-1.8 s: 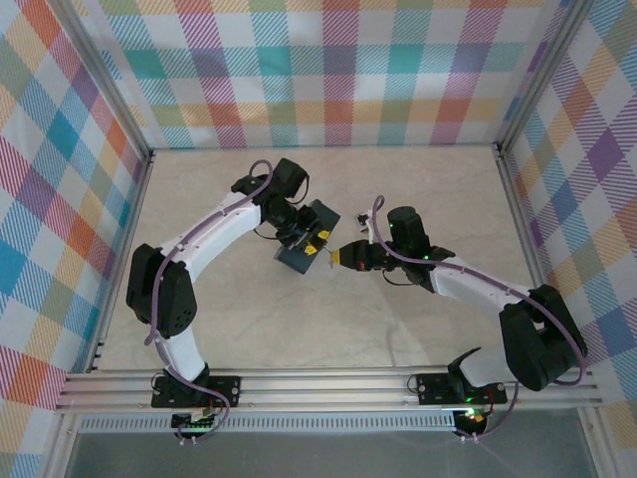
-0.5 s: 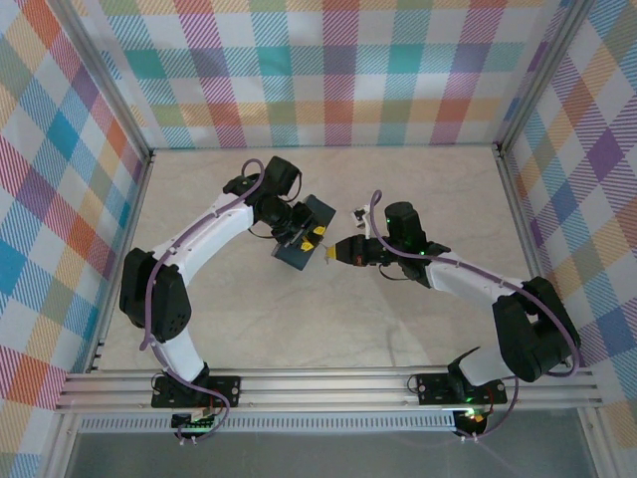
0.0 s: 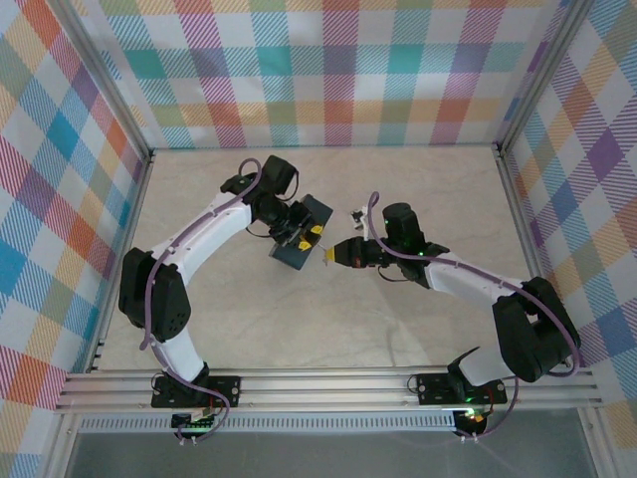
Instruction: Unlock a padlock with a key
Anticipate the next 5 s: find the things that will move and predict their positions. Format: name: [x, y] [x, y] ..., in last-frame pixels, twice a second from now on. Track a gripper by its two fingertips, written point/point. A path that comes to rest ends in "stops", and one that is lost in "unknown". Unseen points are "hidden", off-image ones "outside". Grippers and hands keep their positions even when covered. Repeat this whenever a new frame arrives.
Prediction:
robot's right gripper: [329, 252]/[329, 252] [329, 250]/[329, 250] [327, 250]/[327, 250] [327, 249]/[327, 249] [326, 246]/[326, 246] [325, 246]/[325, 246] [324, 248]/[324, 248] [323, 247]/[323, 247] [322, 246]/[322, 246] stops

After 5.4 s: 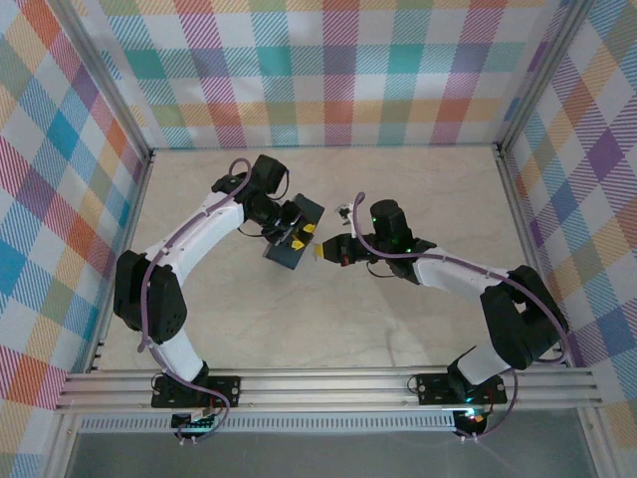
dark blue tin box with painted lid: [294, 231] [295, 233] [294, 235] [289, 237] [290, 234] [290, 231] [288, 229] [292, 230] [298, 235] [305, 239] [307, 240]
robot's right gripper: [318, 247]/[318, 247] [313, 243]/[313, 243] [324, 241]/[332, 234] [324, 251]/[330, 240] [315, 243]/[319, 231] [312, 241]/[314, 235] [311, 238]/[312, 234] [315, 237]/[316, 234] [319, 244]/[324, 236] [322, 239]/[331, 227] [309, 238]/[320, 232]

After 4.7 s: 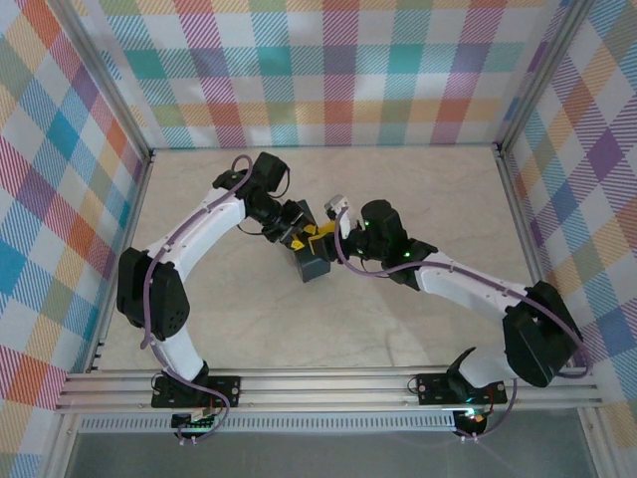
dark blue tin box with painted lid: [308, 241] [306, 239] [309, 238] [319, 237] [316, 232] [311, 225] [315, 232] [321, 242] [327, 249] [325, 245] [318, 249]
small black padlock: [302, 236] [301, 235] [304, 234] [312, 232] [310, 224] [306, 215] [312, 221] [319, 231] [326, 239] [327, 238] [318, 241]
small silver keys on a ring: [313, 247] [313, 249] [316, 250] [323, 248] [320, 239] [314, 228] [320, 235] [330, 245] [339, 253] [342, 252] [331, 257]
robot's left gripper: [303, 241]/[310, 233] [305, 239]/[312, 231] [293, 241]/[308, 227] [272, 224]/[291, 214] [281, 197]/[301, 190] [287, 203]/[303, 199] [279, 206]/[299, 200] [282, 196]/[303, 191] [311, 203]/[333, 201] [285, 196]/[311, 193] [281, 225]/[306, 211]
robot's right gripper: [312, 236]/[322, 227] [307, 237]/[315, 233] [310, 236]/[313, 235] [319, 231]/[321, 232] [319, 224]/[320, 225] [312, 210]/[313, 211] [316, 206]/[318, 207] [327, 225]/[328, 225] [331, 239]/[333, 239] [332, 238]/[334, 238] [321, 242]/[323, 242]

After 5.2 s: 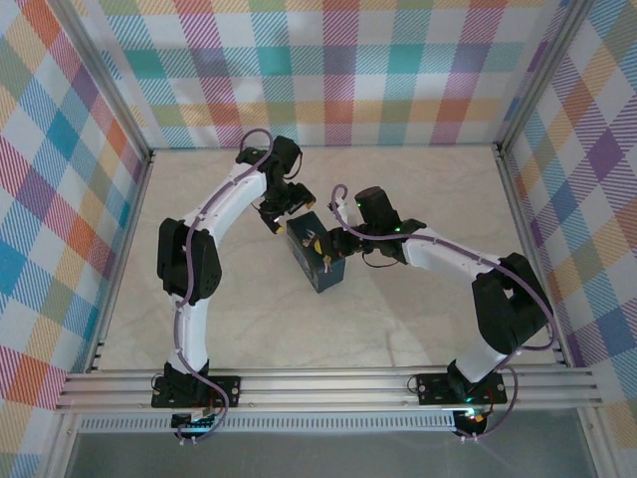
small black padlock: [314, 243] [314, 240] [310, 233] [314, 232] [316, 233] [316, 234] [316, 235] [318, 232] [322, 226] [374, 239] [390, 257]
small silver keys on a ring: [325, 260] [325, 257] [317, 252] [320, 252] [323, 252] [325, 253] [325, 254] [326, 249] [327, 243] [378, 252] [389, 269]
robot's left gripper: [283, 225]/[307, 209] [293, 224]/[317, 211] [293, 218]/[314, 207] [294, 219]/[314, 208] [294, 220]/[314, 208] [294, 221]/[314, 209] [293, 221]/[313, 209] [294, 222]/[314, 210] [292, 222]/[312, 209] [283, 213]/[304, 198] [265, 205]/[288, 191]
robot's right gripper: [320, 242]/[322, 242] [319, 240]/[321, 239] [310, 234]/[316, 233] [325, 225]/[334, 223] [307, 230]/[323, 222] [315, 237]/[329, 229] [319, 235]/[328, 232] [318, 230]/[326, 230] [316, 221]/[324, 221] [378, 225]/[387, 227] [385, 251]/[401, 254]

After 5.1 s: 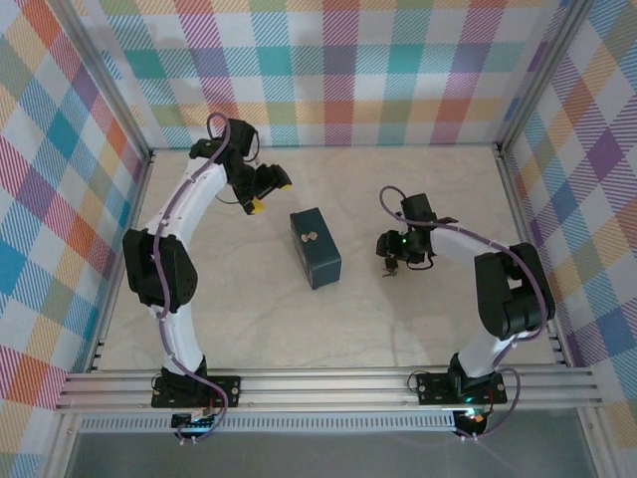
dark blue tin box with painted lid: [316, 248] [316, 248] [316, 248] [313, 241] [309, 228] [299, 224] [303, 220] [310, 222] [310, 224] stops
robot's left gripper: [263, 204]/[285, 190] [252, 215]/[275, 201] [249, 214]/[273, 200] [241, 216]/[264, 202] [240, 215]/[262, 200] [239, 211]/[262, 196] [235, 201]/[259, 187] [248, 204]/[271, 194] [270, 230]/[294, 225] [272, 229]/[295, 223] [226, 203]/[261, 198]
robot's right gripper: [385, 250]/[402, 252] [326, 237]/[356, 231] [309, 258]/[339, 246] [312, 257]/[337, 250] [313, 236]/[332, 241] [298, 227]/[317, 232] [307, 226]/[334, 225] [311, 225]/[336, 228] [311, 224]/[336, 230] [324, 230]/[351, 236] [383, 214]/[415, 216]

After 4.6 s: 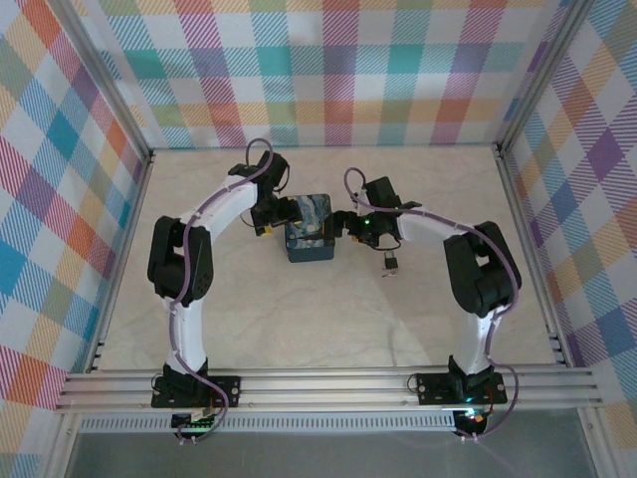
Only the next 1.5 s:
robot's left gripper: [271, 228]/[296, 223] [203, 213]/[239, 210] [202, 240]/[236, 241] [205, 234]/[239, 234]
robot's right gripper: [328, 230]/[354, 235] [406, 220]/[439, 223] [424, 234]/[458, 236] [423, 231]/[456, 231]

